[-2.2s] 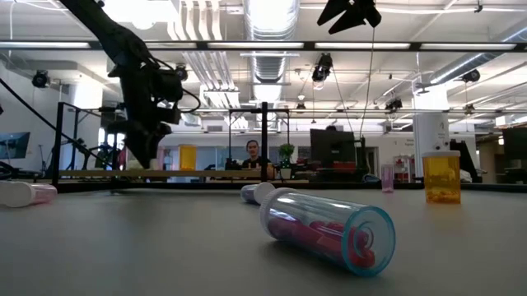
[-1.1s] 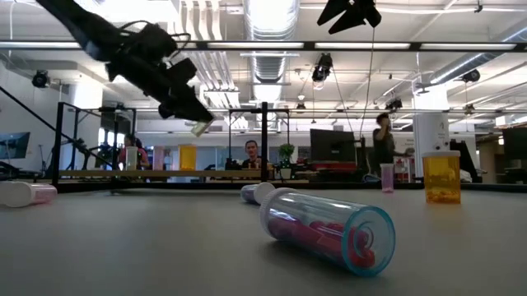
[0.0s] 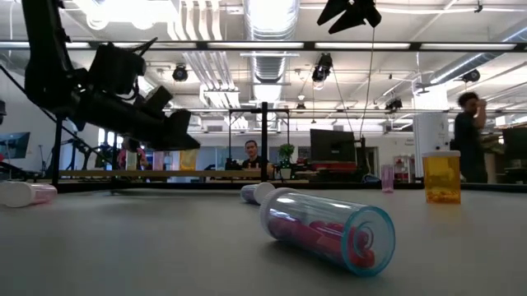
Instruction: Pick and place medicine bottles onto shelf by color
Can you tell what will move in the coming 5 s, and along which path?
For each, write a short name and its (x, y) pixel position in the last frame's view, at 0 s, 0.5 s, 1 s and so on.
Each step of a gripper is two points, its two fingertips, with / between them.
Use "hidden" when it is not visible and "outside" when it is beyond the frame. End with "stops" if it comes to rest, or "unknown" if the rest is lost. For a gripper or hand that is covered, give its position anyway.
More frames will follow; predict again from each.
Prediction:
pale yellow pill bottle: (189, 154) (192, 158) (195, 163) (195, 164) (195, 164) (195, 164) (195, 164) (195, 164) (199, 155) (206, 140) (202, 137)
robot's left gripper: (193, 146)/(197, 145) (195, 149)/(199, 149) (191, 151)/(198, 151) (200, 139)/(208, 137) (206, 138)/(213, 137) (197, 145)/(205, 145) (196, 158)/(205, 159) (199, 165)/(207, 167) (202, 160)/(207, 161) (217, 135)/(222, 134) (202, 127)/(208, 126)

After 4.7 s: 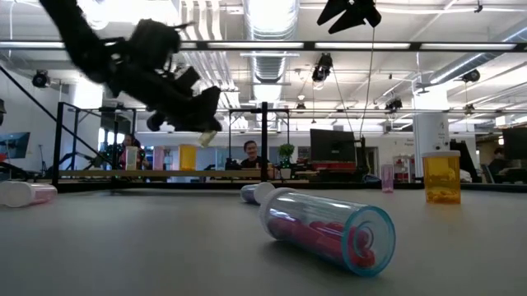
pale yellow pill bottle: (209, 134) (197, 139) (197, 149) (204, 154) (215, 154) (223, 155) (223, 157) (228, 152) stops
robot's left gripper: (213, 129)/(219, 128) (200, 132)/(205, 131) (202, 145)/(207, 144) (209, 138)/(215, 137) (219, 134)/(225, 134) (229, 145)/(235, 145) (229, 144)/(235, 145) stops

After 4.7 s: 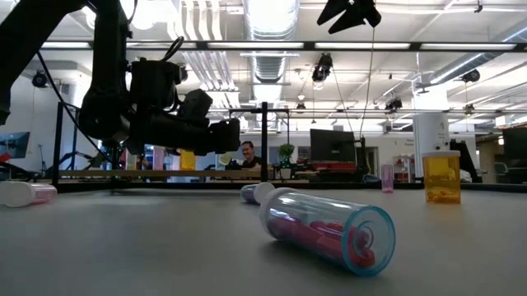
pale yellow pill bottle: (228, 152) (229, 152) (230, 152) (231, 153) (233, 153) (232, 156) (230, 158) (230, 157) (230, 157) (214, 151) (170, 142)
robot's left gripper: (231, 143)/(238, 142) (232, 141)/(239, 141) (235, 141)/(242, 141) (234, 143)/(241, 142) (235, 143)/(242, 142) (233, 145)/(240, 145) (229, 150)/(236, 151) (229, 148)/(238, 148) (230, 147)/(238, 147) (225, 141)/(232, 141) (168, 133)/(177, 133)

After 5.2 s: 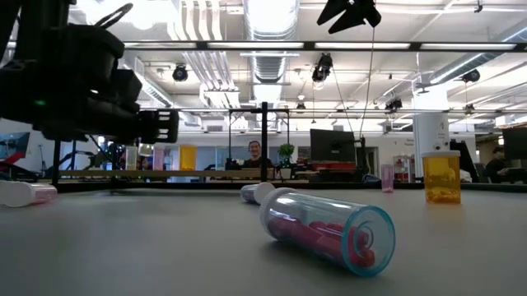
pale yellow pill bottle: (147, 141) (134, 147) (130, 148) (129, 149) (130, 152) stops
robot's left gripper: (148, 131)/(158, 132) (133, 137)/(143, 137) (127, 139)/(137, 139) (126, 139)/(137, 139) (128, 141)/(138, 141) (132, 150)/(142, 150) (129, 151)/(139, 150) (129, 145)/(143, 144) (132, 118)/(146, 118) (136, 57)/(149, 62) (159, 21)/(169, 29)

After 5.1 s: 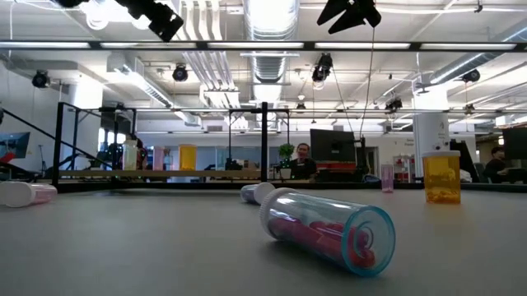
robot's left gripper: (163, 17)/(173, 26) outside (193, 32)/(199, 37) (168, 94)/(174, 94) (141, 118)/(152, 117) (124, 130)/(137, 131) (125, 143)/(138, 143) (125, 147)/(138, 148) (125, 147)/(134, 148) stops

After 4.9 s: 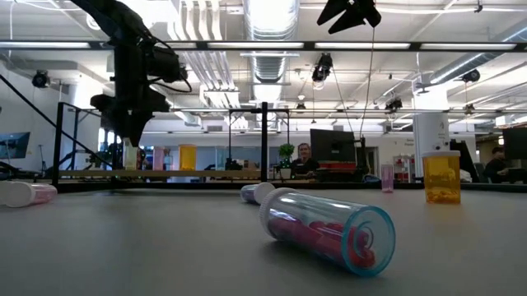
robot's left gripper: (126, 143)/(133, 144) (122, 144)/(129, 145) (126, 143)/(130, 144) (121, 146)/(123, 147) (123, 148)/(124, 150) (123, 149)/(125, 151) (126, 148)/(128, 150) (126, 149)/(128, 150) (126, 147)/(130, 149) (136, 139)/(139, 140) (167, 108)/(170, 109)

